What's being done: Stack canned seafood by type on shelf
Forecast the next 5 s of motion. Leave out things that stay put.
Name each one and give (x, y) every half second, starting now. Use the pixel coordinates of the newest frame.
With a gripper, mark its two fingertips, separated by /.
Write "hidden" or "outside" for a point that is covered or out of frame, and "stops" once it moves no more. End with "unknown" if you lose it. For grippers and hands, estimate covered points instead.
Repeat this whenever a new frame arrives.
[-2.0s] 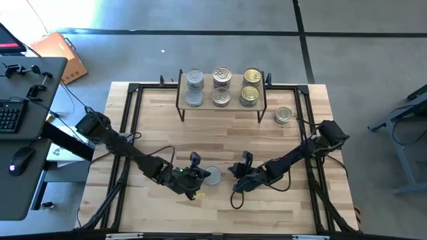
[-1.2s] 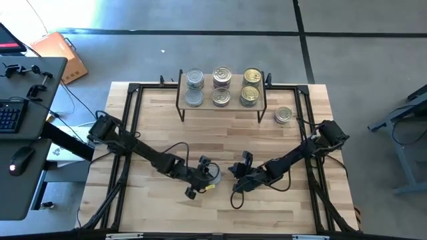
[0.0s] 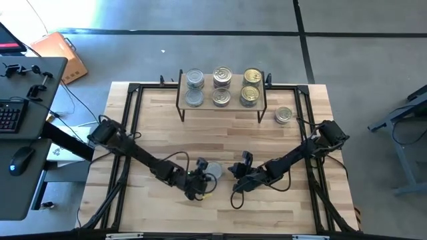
plain silver can: (213, 171) (206, 167) (202, 164) (199, 150) (200, 132) (201, 114) (200, 111) (196, 114) (194, 115) (198, 112) (197, 113)
robot's left gripper: (208, 179)/(208, 179) (203, 174)/(203, 174) (201, 171)/(201, 171) (199, 159)/(199, 159) (196, 113)/(196, 113) (195, 139)/(195, 139) (190, 152)/(190, 152) (189, 146)/(191, 149) (183, 145)/(187, 151) (170, 131)/(173, 133) (167, 122)/(167, 123)
robot's right gripper: (228, 168)/(228, 168) (228, 168)/(228, 168) (228, 167)/(228, 167) (227, 166)/(227, 166) (227, 166)/(227, 166) (227, 166)/(227, 166) (224, 165)/(226, 160) (221, 168)/(224, 159) (216, 162)/(219, 153) (212, 156)/(214, 148) (209, 144)/(209, 143)

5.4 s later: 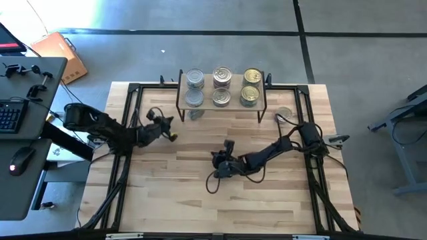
robot's left gripper: (174, 118)/(174, 118) (179, 110)/(179, 110) (186, 111)/(186, 111) (186, 108)/(186, 108) (188, 108)/(188, 108) (189, 110)/(189, 110) (190, 112)/(190, 112) (191, 114)/(191, 114) (191, 115)/(191, 115) (194, 112)/(194, 112) (195, 117)/(195, 117)
robot's right gripper: (212, 153)/(212, 152) (213, 157)/(213, 157) (208, 152)/(208, 152) (206, 149)/(206, 149) (206, 138)/(209, 132) (204, 127)/(209, 116) (199, 125)/(204, 113) (197, 125)/(200, 113) (197, 130)/(200, 117) (197, 127)/(202, 115) (196, 131)/(200, 119)

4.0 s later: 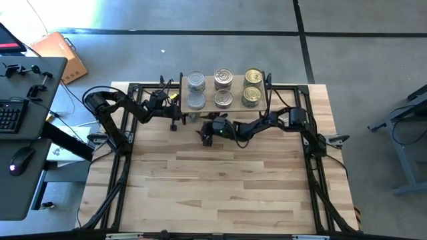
plain silver can: (193, 115) (195, 118) (196, 121) (197, 124) (191, 116) hidden hidden hidden hidden hidden hidden
robot's left gripper: (191, 115)/(191, 115) (194, 112)/(194, 112) (195, 117)/(195, 117) (194, 118)/(194, 118) (189, 115)/(189, 115) (188, 113)/(188, 113) (186, 107)/(186, 107) stops
robot's right gripper: (197, 130)/(200, 117) (197, 127)/(202, 115) (196, 131)/(200, 119) (199, 148)/(200, 135) (198, 143)/(198, 132) (199, 133)/(199, 132) (210, 132)/(210, 132) (210, 120)/(210, 120) (207, 110)/(207, 110) (209, 108)/(209, 108) (206, 116)/(206, 116)

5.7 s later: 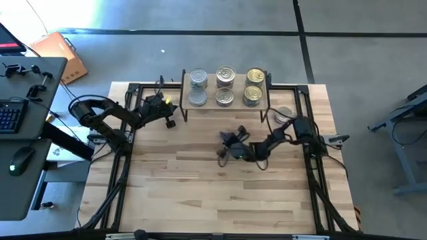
silver pull-tab can: (283, 115) (283, 115) (283, 115) (283, 115) hidden hidden hidden hidden hidden (213, 160) (204, 166)
robot's left gripper: (178, 106)/(178, 106) (174, 118)/(174, 118) (181, 130)/(181, 130) (183, 135)/(183, 135) (184, 136)/(184, 136) (184, 136)/(184, 136) (185, 138)/(185, 138) (185, 138)/(185, 138) (185, 139)/(185, 139) (190, 148)/(190, 148) (189, 160)/(189, 160)
robot's right gripper: (220, 133)/(220, 133) (234, 144)/(234, 144) (272, 142)/(273, 140) (275, 131)/(280, 123) (276, 130)/(277, 123) (281, 127)/(282, 120) (284, 123)/(284, 119) (279, 129)/(279, 126) (270, 147)/(270, 145) (222, 163)/(222, 161) (229, 165)/(229, 163)

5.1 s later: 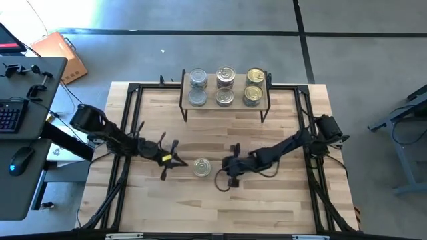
robot's left gripper: (189, 165)/(189, 165) (199, 171)/(195, 176) (201, 166)/(198, 170) (204, 169)/(204, 169) (208, 169)/(208, 169) (206, 170)/(206, 170) (207, 169)/(207, 169) (194, 162)/(192, 168) (199, 163)/(198, 168) stops
robot's right gripper: (222, 169)/(222, 166) (213, 176)/(212, 166) (216, 179)/(213, 168) (216, 172)/(214, 162) (219, 171)/(220, 159) (210, 172)/(209, 159) (215, 172)/(215, 159) (218, 179)/(216, 166) (213, 172)/(211, 159) (210, 174)/(208, 162) (209, 171)/(210, 159)

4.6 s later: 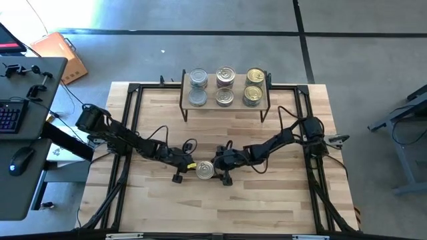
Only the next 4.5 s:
silver pull-tab can: (205, 170) (206, 161) (204, 153) (204, 152) (206, 149) (208, 147) (208, 151) (207, 154) (206, 158) (206, 157)
robot's left gripper: (199, 165)/(198, 168) (197, 159)/(197, 162) (193, 156)/(193, 159) (195, 156)/(195, 159) (193, 160)/(192, 163) (198, 158)/(197, 162) (201, 146)/(198, 155) (207, 149)/(205, 159) (207, 154)/(207, 162) (204, 151)/(205, 158)
robot's right gripper: (210, 174)/(208, 162) (210, 168)/(212, 156) (213, 168)/(212, 155) (201, 162)/(201, 155) (205, 155)/(205, 155) (205, 151)/(205, 151) (203, 152)/(203, 152) (203, 152)/(203, 152) (204, 162)/(204, 159) (209, 166)/(206, 156)

